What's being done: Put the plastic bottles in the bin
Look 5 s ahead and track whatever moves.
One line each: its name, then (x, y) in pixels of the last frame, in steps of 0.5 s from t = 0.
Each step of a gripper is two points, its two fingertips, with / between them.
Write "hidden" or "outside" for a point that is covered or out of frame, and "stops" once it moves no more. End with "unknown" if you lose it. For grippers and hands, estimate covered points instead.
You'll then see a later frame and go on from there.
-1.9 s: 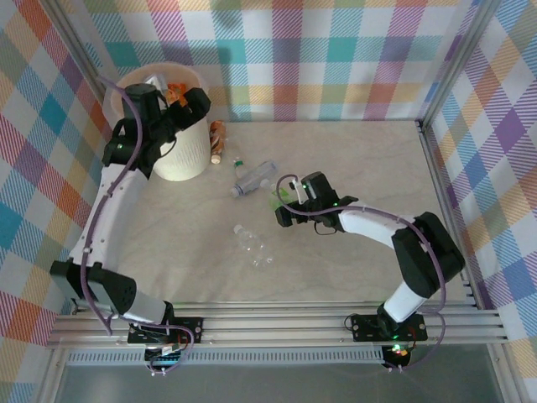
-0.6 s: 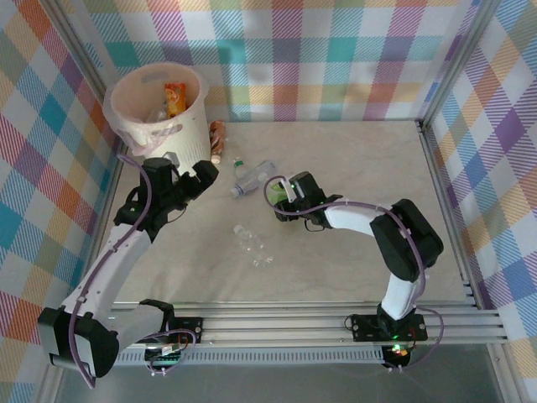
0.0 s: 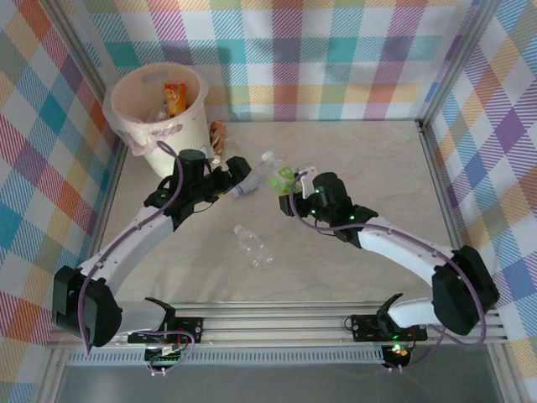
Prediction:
green-label bottle: (283, 178) (288, 171) (281, 173) (275, 177) (257, 173) (209, 152) (167, 112) (155, 90) (153, 94) (156, 106) hidden
robot's left gripper: (228, 183)/(248, 168) (254, 175)/(272, 162) (265, 165)/(280, 158) (269, 172)/(280, 165) (253, 170)/(264, 163) (191, 138)/(207, 131) (136, 94)/(153, 83) (118, 74)/(129, 58) (117, 74)/(130, 51) (115, 85)/(133, 58) (138, 109)/(161, 84)
robot's right gripper: (281, 197)/(295, 191) (283, 191)/(296, 185) (276, 192)/(289, 187) (270, 199)/(282, 191) (265, 201)/(286, 183) (276, 189)/(301, 171) (280, 183)/(307, 168) (287, 183)/(316, 169) (291, 184)/(320, 171) (295, 180)/(326, 171) (298, 185)/(328, 178)

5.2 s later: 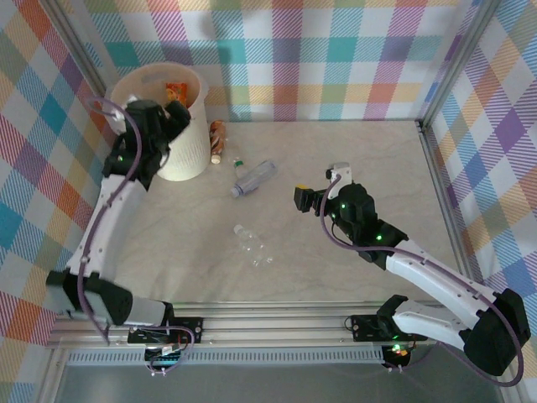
clear bottle with white cap: (253, 246) (253, 246) (253, 246) (253, 246) (251, 247) (244, 241) (232, 225) (196, 178) (163, 101) (138, 70) (144, 90)
robot's left gripper: (154, 133)/(178, 110) (192, 228)/(216, 207) (234, 257)/(259, 239) (242, 261)/(267, 247) (243, 261)/(261, 253) (244, 259)/(259, 252) (235, 233)/(248, 225) (194, 190)/(207, 181) (155, 92)/(171, 84) (126, 72)/(143, 67) (110, 84)/(139, 76)
robot's right gripper: (300, 186)/(330, 180) (304, 191)/(332, 194) (305, 195)/(332, 200) (309, 197)/(336, 203) (309, 199)/(337, 204) (306, 200)/(333, 205) (295, 197)/(321, 200) (283, 191)/(309, 189) (278, 185)/(304, 183) (283, 185)/(310, 182) (287, 186)/(314, 184)

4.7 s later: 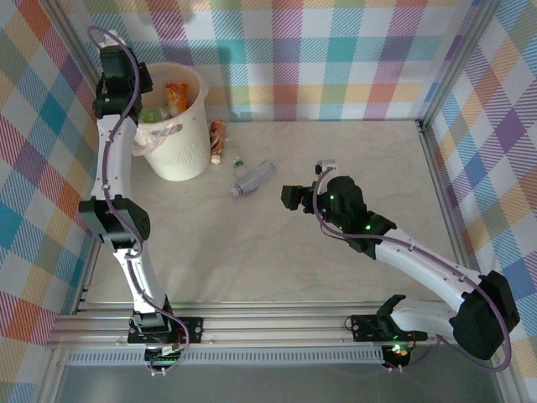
clear bottle with white cap: (130, 70) (153, 103) stops
blue-tinted bottle: (255, 178) (255, 178) (255, 178) (255, 178) (255, 178) (255, 178) (257, 182) (272, 194) (276, 184) (273, 175) (271, 170)
robot's left gripper: (118, 75)/(138, 70) (109, 86)/(140, 75) (121, 84)/(150, 68) (155, 105)/(174, 86) (191, 156)/(209, 144) (185, 187)/(204, 174) (187, 192)/(206, 178) (198, 195)/(218, 182) (239, 191)/(255, 185) (266, 176)/(275, 177) (275, 178)/(280, 179)
robot's right gripper: (285, 187)/(312, 184) (288, 185)/(316, 184) (288, 187)/(316, 187) (279, 187)/(306, 191) (264, 163)/(287, 178) (262, 158)/(282, 172) (261, 163)/(278, 172) (272, 172)/(285, 177) (274, 153)/(285, 157) (271, 140)/(279, 143) (267, 136)/(274, 138)

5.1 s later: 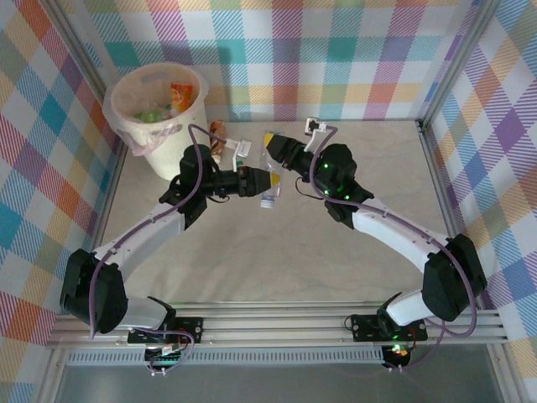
blue-tinted bottle: (271, 169) (256, 163) (218, 129) (166, 86) hidden hidden hidden hidden hidden (152, 101) (152, 101)
robot's left gripper: (275, 178)/(280, 179) (261, 171)/(270, 171) (218, 144)/(233, 144) (160, 101)/(177, 97) (126, 87)/(142, 82) (123, 93)/(153, 90) (137, 97)/(169, 87) (204, 125)/(236, 117) (227, 152)/(254, 144) (224, 151)/(249, 144) (225, 158)/(244, 152)
robot's right gripper: (267, 136)/(274, 138) (266, 144)/(287, 147) (281, 163)/(307, 169) (285, 175)/(313, 178) (285, 176)/(313, 178) (284, 178)/(313, 179) (283, 178)/(311, 179) (283, 178)/(311, 179) (289, 179)/(318, 180) (298, 183)/(327, 183) (300, 183)/(329, 182)

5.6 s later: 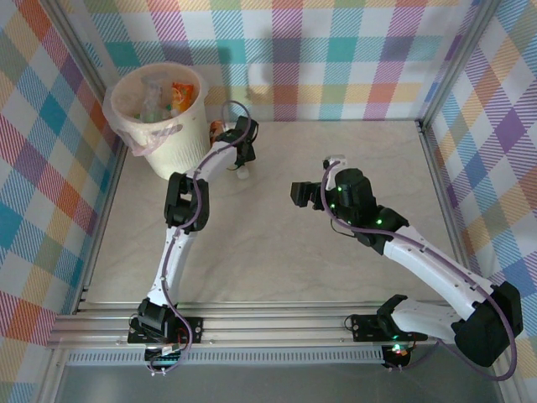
clear bottle with dark green neck band: (239, 157) (249, 158) (252, 131) (217, 101) (182, 80) (159, 69) hidden hidden (172, 92) stops
robot's left gripper: (232, 158)/(246, 154) (245, 156)/(260, 153) (244, 129)/(260, 125) (211, 101)/(227, 95) (157, 78)/(171, 66) (143, 68)/(154, 53) (141, 78)/(163, 54) (178, 74)/(208, 58) (238, 100)/(270, 98) (243, 122)/(271, 123) (217, 130)/(243, 128)
robot's right gripper: (295, 184)/(324, 181) (294, 189)/(322, 182) (285, 192)/(311, 180) (283, 184)/(309, 174) (284, 182)/(310, 174) (285, 180)/(311, 173) (287, 181)/(314, 174) (287, 181)/(313, 175) (288, 181)/(315, 176) (293, 182)/(320, 177) (293, 182)/(322, 177)

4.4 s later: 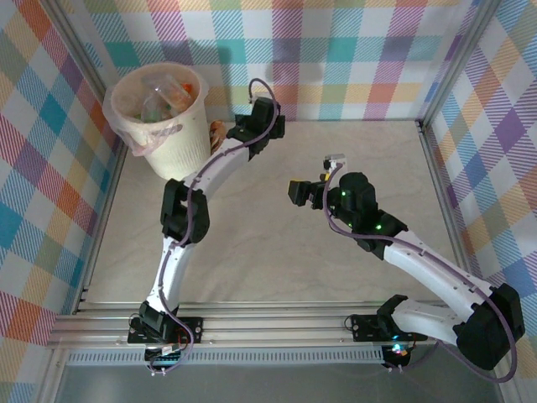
green-label bottle: (152, 117) (152, 117) (148, 117) (144, 117) (140, 118) (139, 118) (139, 118) (139, 118) hidden hidden hidden
clear bottle with white cap: (153, 105) (153, 105) (149, 105) (145, 106) (141, 107) (140, 107) (140, 107) (140, 107) hidden hidden hidden
blue-tinted bottle: (154, 103) (154, 103) (149, 103) (144, 103) (139, 102) (138, 102) (138, 102) (138, 102) hidden hidden hidden
clear bottle with dark green neck band: (172, 92) (172, 92) (170, 95) (168, 98) (166, 101) (166, 102) (166, 102) (166, 102) hidden (166, 102) (166, 102)
brown-label bottle: (216, 141) (216, 141) (217, 141) (217, 141) (218, 141) (221, 153) (234, 156) (225, 131) (176, 89) (151, 76) (158, 96)
white bin with liner: (162, 120) (162, 120) (159, 121) (154, 121) stops
robot's left gripper: (245, 119)/(273, 120) (222, 129)/(248, 129) (205, 130)/(230, 126) (206, 148)/(227, 144) (210, 147)/(221, 145) (214, 156)/(223, 154) (233, 165)/(243, 163) (224, 143)/(235, 141) (179, 103)/(191, 100) (142, 86)/(154, 83) (131, 88)/(159, 79)
robot's right gripper: (292, 181)/(320, 176) (294, 181)/(322, 177) (291, 184)/(320, 180) (291, 183)/(319, 178) (290, 182)/(318, 177) (290, 180)/(319, 175) (288, 183)/(315, 173) (284, 185)/(310, 171) (282, 182)/(309, 169) (285, 180)/(312, 168) (289, 179)/(318, 168)

